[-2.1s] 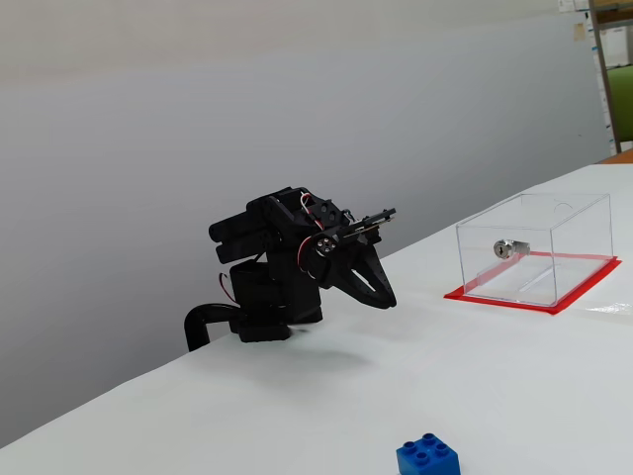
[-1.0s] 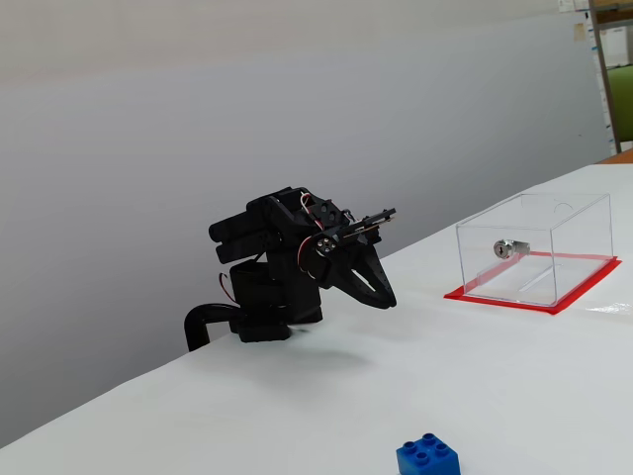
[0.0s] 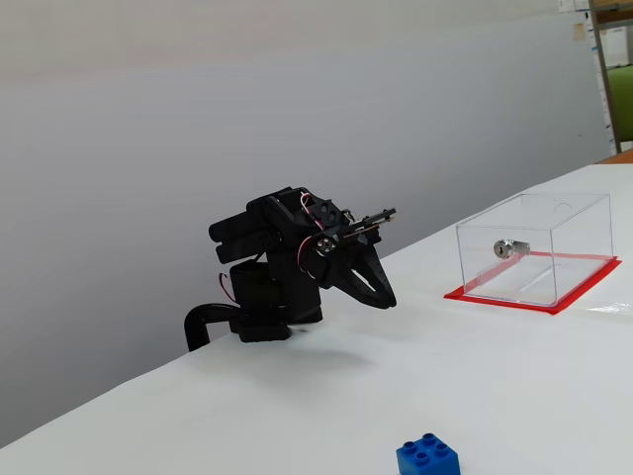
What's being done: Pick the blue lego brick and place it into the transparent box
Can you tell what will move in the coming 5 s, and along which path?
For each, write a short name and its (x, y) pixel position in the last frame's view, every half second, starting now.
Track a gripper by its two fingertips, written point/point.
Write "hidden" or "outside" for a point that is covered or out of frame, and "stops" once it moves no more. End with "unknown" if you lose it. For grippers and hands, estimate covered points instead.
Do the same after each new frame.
black robot gripper: (387, 307)/(395, 304) (387, 307)/(395, 304) (387, 307)/(395, 304) (387, 307)/(395, 304) (387, 307)/(395, 304) (387, 307)/(395, 304) (387, 307)/(395, 304) (387, 306)/(395, 303) (399, 296)/(405, 293) (418, 265)/(426, 263) (411, 267)/(419, 264)

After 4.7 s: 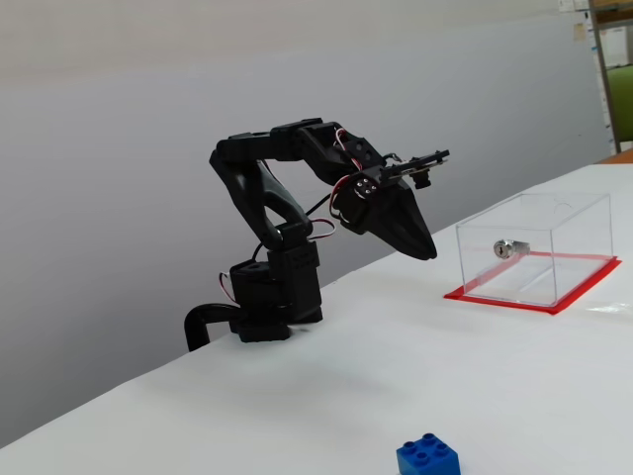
blue lego brick: (428, 460) (428, 460) (428, 460) (428, 460) (428, 460) (428, 460) (428, 460) (428, 460) (435, 459) (442, 457) (447, 429)
black robot gripper: (427, 258)/(435, 256) (400, 272)/(408, 269) (334, 294)/(343, 292) (326, 318)/(336, 316) (353, 348)/(366, 346) (342, 375)/(386, 365) (355, 408)/(418, 388) (369, 439)/(434, 416) (390, 453)/(447, 429) (411, 467)/(460, 441) (424, 447)/(468, 422)

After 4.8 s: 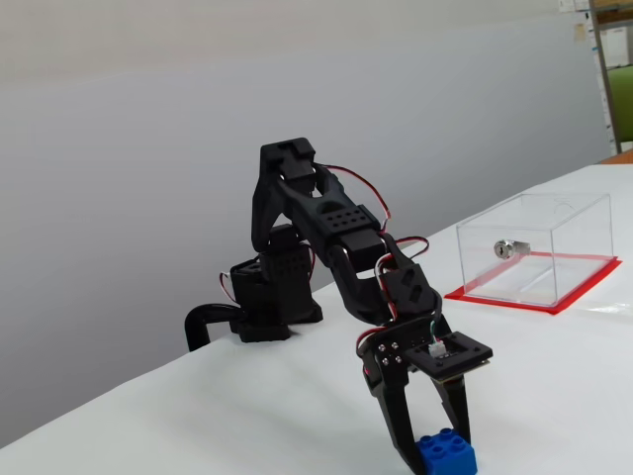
blue lego brick: (446, 456) (449, 388) (452, 319) (466, 209) (491, 129) (505, 121) (515, 143) (527, 168) (535, 215) (557, 268) (574, 269)
black robot gripper: (423, 473)/(468, 449) (425, 406)/(469, 381) (427, 337)/(470, 313) (446, 223)/(473, 202) (482, 138)/(491, 126) (505, 128)/(509, 123) (518, 149)/(522, 144) (532, 173)/(536, 169) (531, 187)/(539, 185) (524, 185)/(540, 187) (524, 185)/(532, 185)

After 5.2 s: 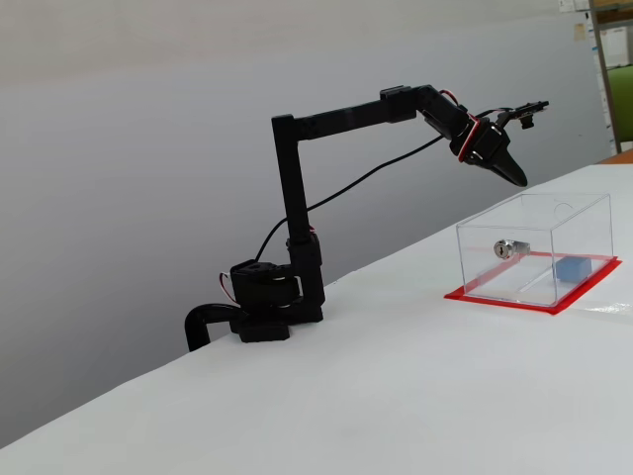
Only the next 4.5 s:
black robot gripper: (523, 185)/(526, 183) (510, 145)/(514, 143) (470, 131)/(475, 129) (424, 181)/(430, 178) (410, 248)/(417, 244) (407, 275)/(414, 271) (400, 291)/(408, 287) (395, 301)/(403, 298) stops

